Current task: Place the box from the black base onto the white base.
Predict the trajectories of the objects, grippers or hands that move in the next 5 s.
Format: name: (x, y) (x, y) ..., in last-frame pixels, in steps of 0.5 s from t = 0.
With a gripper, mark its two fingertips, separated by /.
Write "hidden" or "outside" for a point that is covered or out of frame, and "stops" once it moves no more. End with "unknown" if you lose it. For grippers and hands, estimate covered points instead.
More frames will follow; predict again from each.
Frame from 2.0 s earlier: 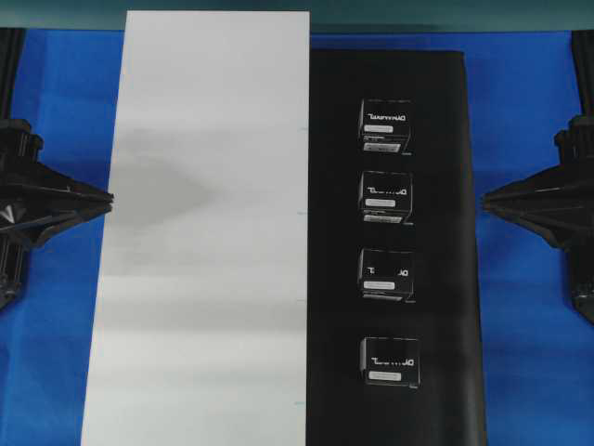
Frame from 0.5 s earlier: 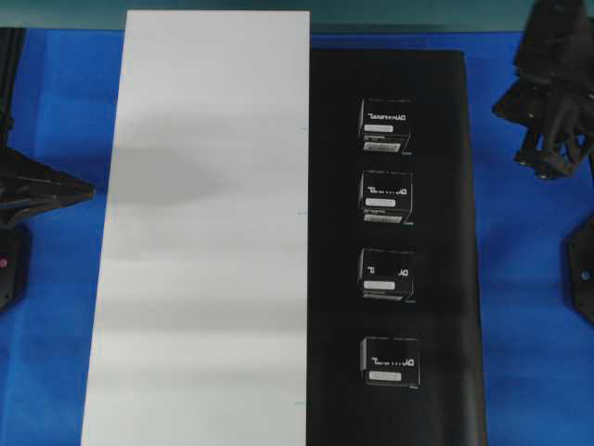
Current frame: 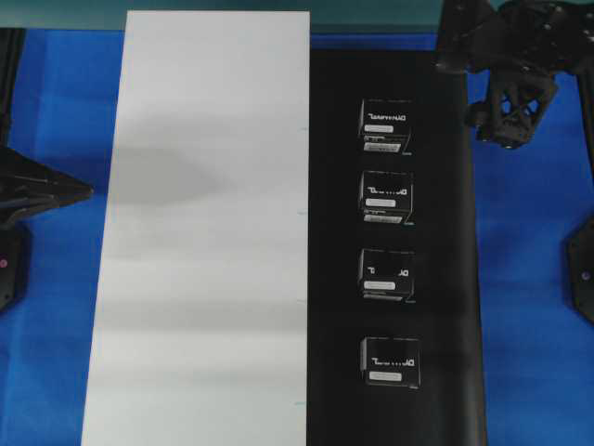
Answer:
black Dynamixel box: (385, 126) (385, 126) (385, 126) (381, 126) (376, 125) (377, 125) (376, 124) (372, 111) (366, 88) (333, 82) (293, 89)
robot's right gripper: (462, 126)/(471, 68) (442, 146)/(444, 86) (419, 152)/(420, 95) (388, 161)/(389, 104) (370, 158)/(374, 102) (369, 158)/(374, 102) (369, 156)/(375, 102) (375, 143)/(378, 109) (382, 121)/(387, 85) (324, 89)/(327, 52) (288, 108)/(288, 70)

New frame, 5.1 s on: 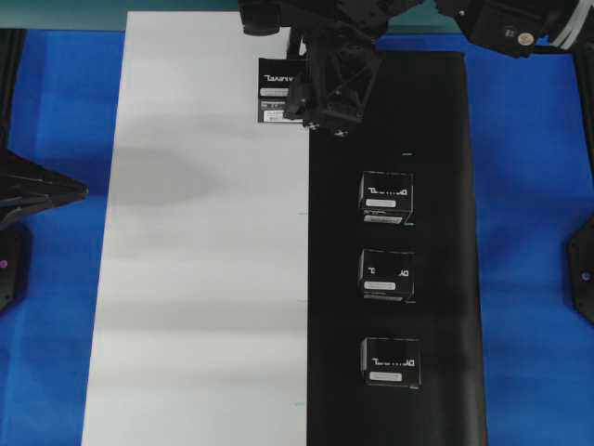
black Dynamixel box: (283, 90) (280, 96) (277, 98) (277, 102) (283, 109) stops
robot's left gripper: (57, 172)/(57, 172) (57, 175)/(57, 175) (57, 175)/(57, 175) (53, 181)/(53, 181) (49, 175)/(49, 175) (51, 169)/(51, 169) (50, 170)/(50, 170) (58, 176)/(58, 176) (54, 176)/(54, 176) (46, 174)/(46, 174) (42, 173)/(42, 173)
robot's right gripper: (286, 111)/(286, 74) (283, 119)/(282, 82) (279, 126)/(278, 74) (277, 132)/(278, 69) (314, 135)/(320, 68) (367, 136)/(381, 69) (427, 166)/(437, 94) (460, 196)/(466, 124) (500, 215)/(503, 142) (506, 225)/(507, 152) (510, 222)/(512, 148)

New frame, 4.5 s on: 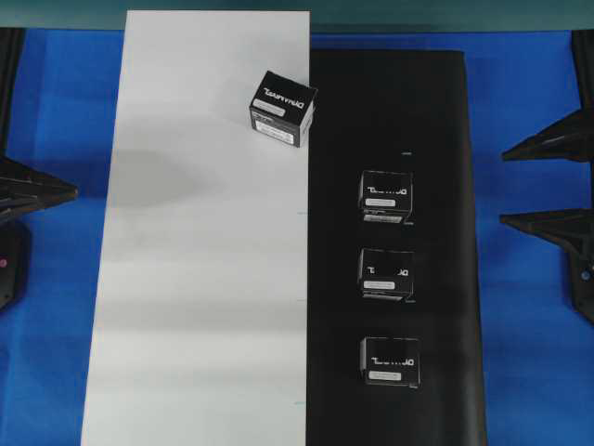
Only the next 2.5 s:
robot's left gripper: (45, 174)/(45, 174) (41, 173)/(41, 173) (39, 179)/(39, 179) (25, 188)/(25, 188) (4, 185)/(4, 185) (4, 186)/(4, 186)
robot's right gripper: (506, 224)/(507, 150) (511, 223)/(513, 148) (536, 229)/(534, 151) (541, 234)/(538, 156) (549, 243)/(543, 166) (547, 249)/(540, 176)

